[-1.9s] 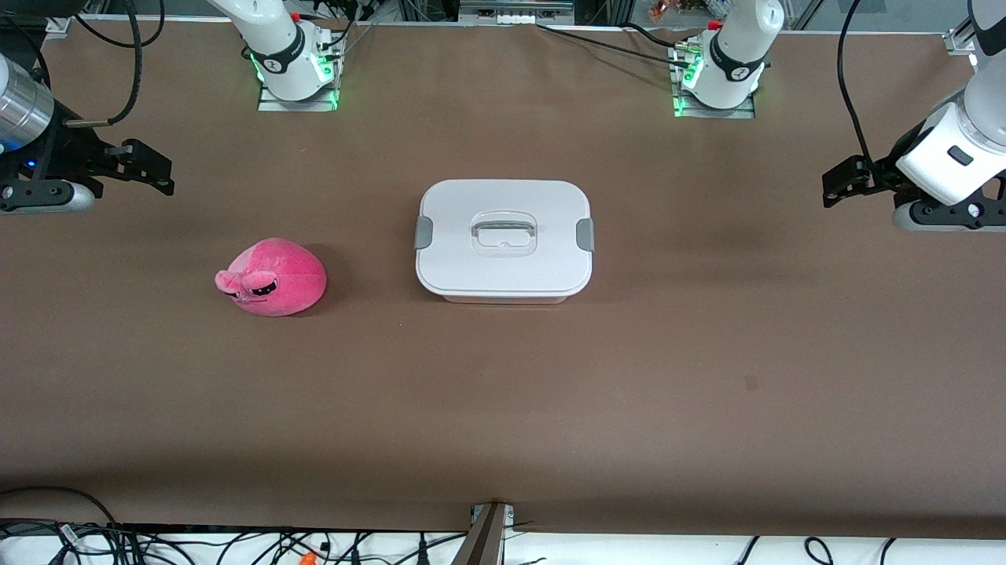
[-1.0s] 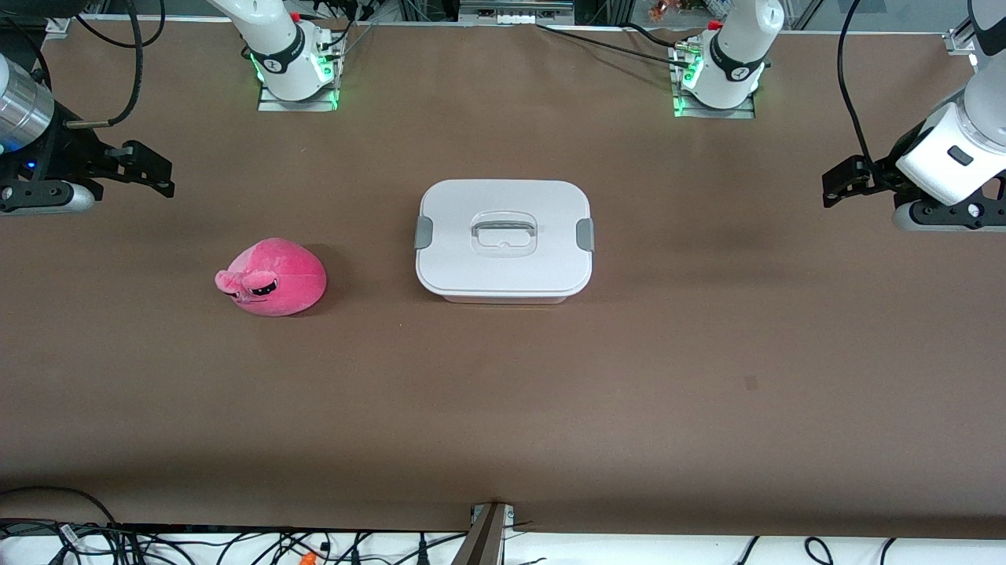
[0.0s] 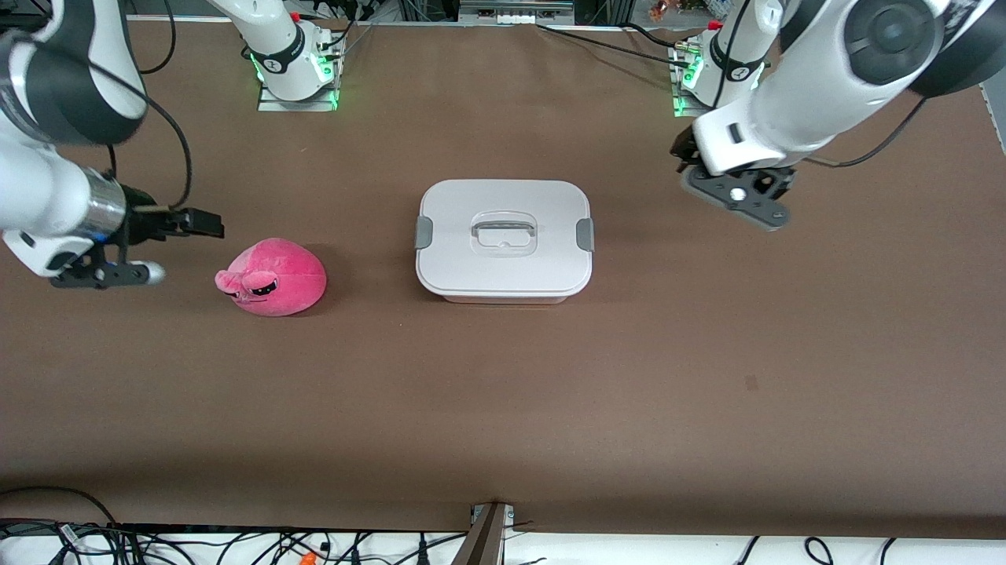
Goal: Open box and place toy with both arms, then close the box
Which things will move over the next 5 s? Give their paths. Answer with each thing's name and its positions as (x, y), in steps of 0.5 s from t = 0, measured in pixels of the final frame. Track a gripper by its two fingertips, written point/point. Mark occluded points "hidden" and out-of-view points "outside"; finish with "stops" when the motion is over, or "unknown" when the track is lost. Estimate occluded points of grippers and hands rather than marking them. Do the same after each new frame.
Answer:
pink plush toy: (274, 278) (274, 278) (274, 278) (274, 278) (274, 278) (275, 278) (277, 279) (277, 276) (311, 259) (366, 234) (413, 221)
white box lid with handle: (505, 237) (505, 237) (505, 237) (505, 237) (505, 237) (505, 237) (505, 229) (555, 198) (642, 195) (743, 211) (815, 226)
robot's left gripper: (684, 168)/(737, 194) (597, 179)/(632, 221) (533, 195)/(555, 240) (508, 201)/(523, 242) (507, 219)/(514, 245) (506, 229)/(507, 232) (505, 219)/(505, 222) (545, 193)/(546, 197) (621, 168)/(624, 172) (733, 189)/(736, 194) (834, 227)/(835, 231)
robot's right gripper: (165, 234)/(218, 231) (207, 280)/(254, 279) (228, 282)/(272, 282) (217, 271)/(263, 269) (215, 248)/(261, 247) (229, 263)/(273, 262) (244, 276)/(274, 274) (254, 269)/(258, 269) (271, 260)/(274, 258) (335, 221)/(338, 218) (431, 184)/(432, 181)

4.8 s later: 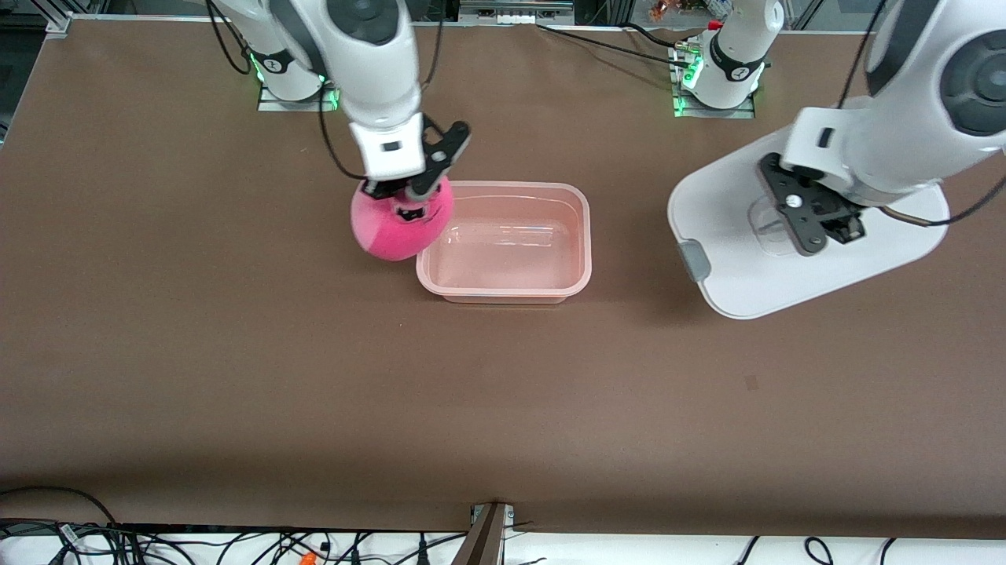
pink plush toy: (401, 218) (434, 226) (467, 234) (485, 245) (501, 253) (510, 254) (512, 253) (512, 253) hidden hidden hidden
white box lid with handle: (806, 221) (829, 234) (850, 246) (849, 246) (847, 246) (820, 252) (738, 259) (614, 259) (574, 254) (533, 248) (507, 244)
robot's left gripper: (805, 211)/(807, 216) (853, 244)/(854, 249) (850, 244)/(851, 249) (849, 244)/(850, 249) (848, 245)/(850, 249) (828, 242)/(829, 246) (747, 267)/(747, 272) (603, 246)/(602, 251) (513, 248)/(512, 251) (510, 240)/(509, 243) (508, 232)/(507, 235)
robot's right gripper: (398, 193)/(401, 190) (464, 188)/(465, 185) (472, 217)/(473, 214) (489, 243)/(492, 237) (513, 262)/(534, 232) (456, 270)/(496, 239) (307, 241)/(366, 219) (188, 176)/(246, 173) (133, 187)/(189, 189) (129, 189)/(186, 191) (114, 191)/(174, 195)

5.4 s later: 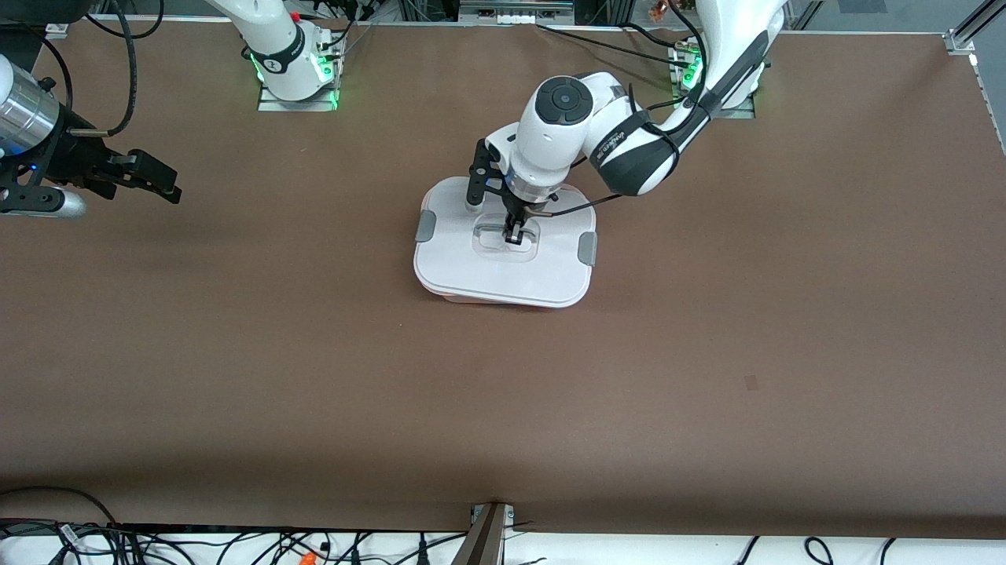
robot's left gripper: (509, 232)/(508, 235) (508, 230)/(508, 234) (507, 228)/(507, 231) (507, 228)/(507, 232) (509, 222)/(509, 239) (533, 187)/(544, 230) (616, 164)/(660, 202) (772, 221)/(836, 245) (844, 209)/(913, 216) (837, 191)/(904, 197) (835, 196)/(902, 201)

